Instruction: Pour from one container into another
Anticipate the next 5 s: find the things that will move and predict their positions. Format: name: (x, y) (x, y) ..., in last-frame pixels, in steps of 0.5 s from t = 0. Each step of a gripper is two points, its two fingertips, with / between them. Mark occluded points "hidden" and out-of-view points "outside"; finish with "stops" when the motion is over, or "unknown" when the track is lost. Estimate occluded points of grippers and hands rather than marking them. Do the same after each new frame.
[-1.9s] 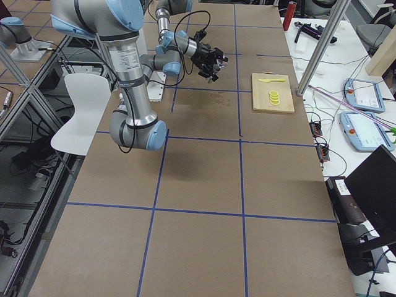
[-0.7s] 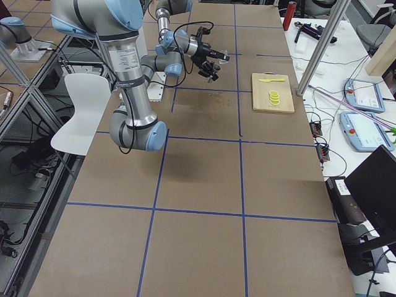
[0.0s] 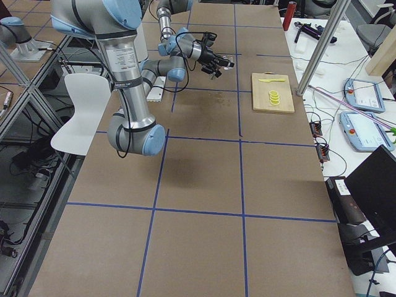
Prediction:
small clear glass cup: (228, 62) (231, 66) (229, 79) (227, 94) (223, 100) (220, 107) (216, 113) (214, 118) (213, 124) (213, 127) (212, 128)
steel jigger: (215, 71) (224, 59) (228, 50) (232, 42) (230, 38) (229, 33) (227, 29) (223, 32) (219, 37) (217, 39) (216, 41)
robot's left gripper: (219, 77)/(217, 78) (227, 67)/(225, 68) (234, 53)/(233, 55) (236, 47)/(236, 48) (234, 38)/(234, 40) (232, 31)/(233, 32) (231, 32)/(231, 33) (225, 37)/(225, 38) (221, 41)/(221, 43) stops
robot's right gripper: (231, 63)/(234, 66) (234, 65)/(235, 70) (233, 72)/(234, 79) (231, 94)/(231, 100) (229, 103)/(229, 110) (227, 109)/(226, 115) (221, 112)/(220, 119) (219, 120)/(218, 128) (218, 126)/(217, 133) stops

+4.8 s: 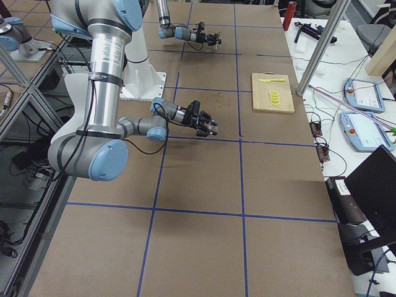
small clear glass cup: (212, 128) (212, 129) (212, 130) (211, 130) (211, 131) (211, 131) (211, 131) (210, 133) (208, 137) (206, 141) (204, 142)
robot's left gripper: (220, 43)/(220, 45) (220, 44)/(220, 46) (219, 45)/(219, 47) (219, 45)/(219, 48) (219, 45)/(219, 48) (217, 45)/(217, 51) (216, 45)/(215, 51) (212, 42)/(212, 48) (207, 42)/(206, 47) (203, 38)/(201, 43) (202, 37)/(199, 42)
robot's right gripper: (218, 127)/(217, 134) (217, 128)/(217, 135) (217, 128)/(216, 136) (217, 130)/(216, 137) (217, 129)/(216, 137) (216, 129)/(215, 137) (216, 130)/(215, 137) (216, 130)/(215, 137) (215, 133)/(215, 140) (212, 140)/(212, 147) (209, 140)/(209, 147)

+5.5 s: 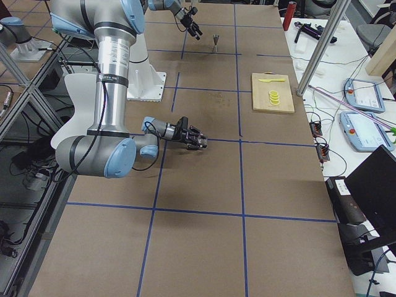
robot's right gripper: (207, 140)/(207, 147) (206, 139)/(206, 149) (205, 136)/(205, 149) (205, 135)/(205, 148) (204, 138)/(204, 151) (203, 139)/(203, 152) (201, 136)/(201, 150) (194, 137)/(194, 151) (184, 128)/(185, 141) (176, 116)/(175, 129) (179, 108)/(178, 121)

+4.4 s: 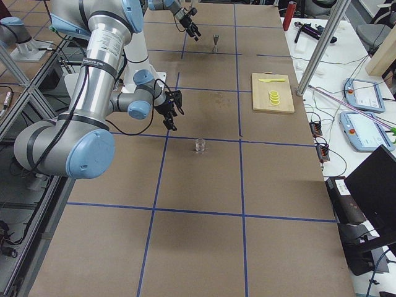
robot's left gripper: (199, 39)/(197, 43) (197, 38)/(194, 42) (193, 36)/(189, 42) (193, 34)/(188, 40) (208, 20)/(202, 27) (223, 8)/(216, 14) (227, 1)/(222, 7) (227, 0)/(224, 5) stops
robot's right gripper: (176, 117)/(176, 130) (178, 108)/(177, 122) (181, 109)/(180, 122) (190, 108)/(191, 120) (201, 106)/(205, 119) (212, 119)/(218, 133) (216, 140)/(219, 158) (218, 157)/(219, 176) (225, 172)/(226, 192) (227, 177)/(228, 197) (224, 182)/(224, 204)

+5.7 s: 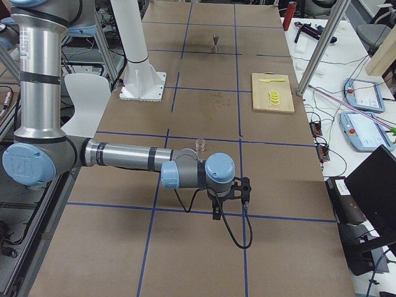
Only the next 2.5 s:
robot's right gripper: (218, 192)/(217, 214) (221, 191)/(220, 213) (225, 188)/(223, 210) stops

